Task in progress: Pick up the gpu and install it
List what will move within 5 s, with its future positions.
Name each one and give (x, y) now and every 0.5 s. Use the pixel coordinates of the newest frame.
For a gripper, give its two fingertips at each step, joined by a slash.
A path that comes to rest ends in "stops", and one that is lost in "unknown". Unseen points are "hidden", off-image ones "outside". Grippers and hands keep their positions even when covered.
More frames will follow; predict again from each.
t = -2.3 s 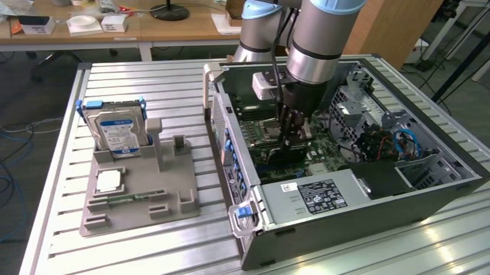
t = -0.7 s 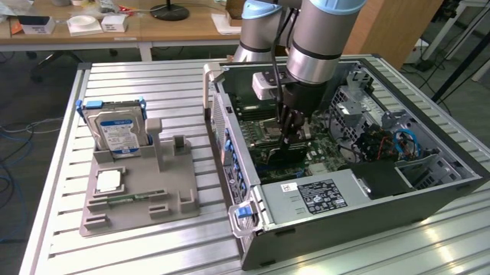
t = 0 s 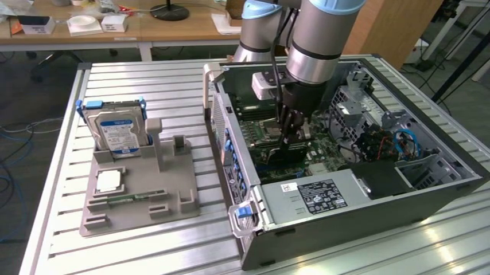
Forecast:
gripper: (282, 147)/(282, 147) (279, 148)/(279, 149) (279, 150)/(279, 150) (279, 150)/(279, 150) (278, 151)/(279, 151) (278, 150)/(279, 150) (279, 146)/(279, 146) (277, 146)/(278, 146) (274, 146)/(274, 146) (271, 146)/(271, 147) (268, 147)/(268, 147)

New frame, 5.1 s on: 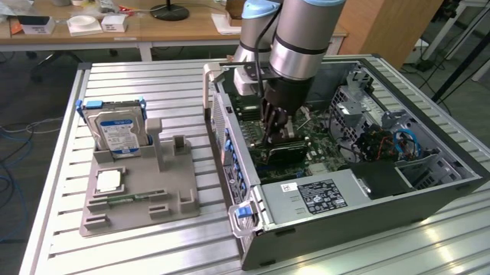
gripper: (267, 147)/(267, 147) (264, 147)/(264, 147) (262, 147)/(262, 148) (261, 147)/(261, 147) (260, 145)/(260, 145) (257, 144)/(257, 145) (253, 145)/(253, 145) (250, 145)/(250, 145) stops

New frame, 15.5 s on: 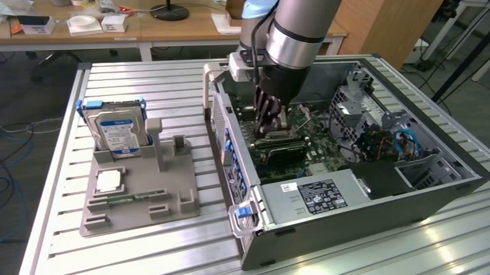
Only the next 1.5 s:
gripper: (258, 137)/(258, 137) (264, 136)/(264, 136) (271, 135)/(271, 135) (279, 134)/(279, 134)

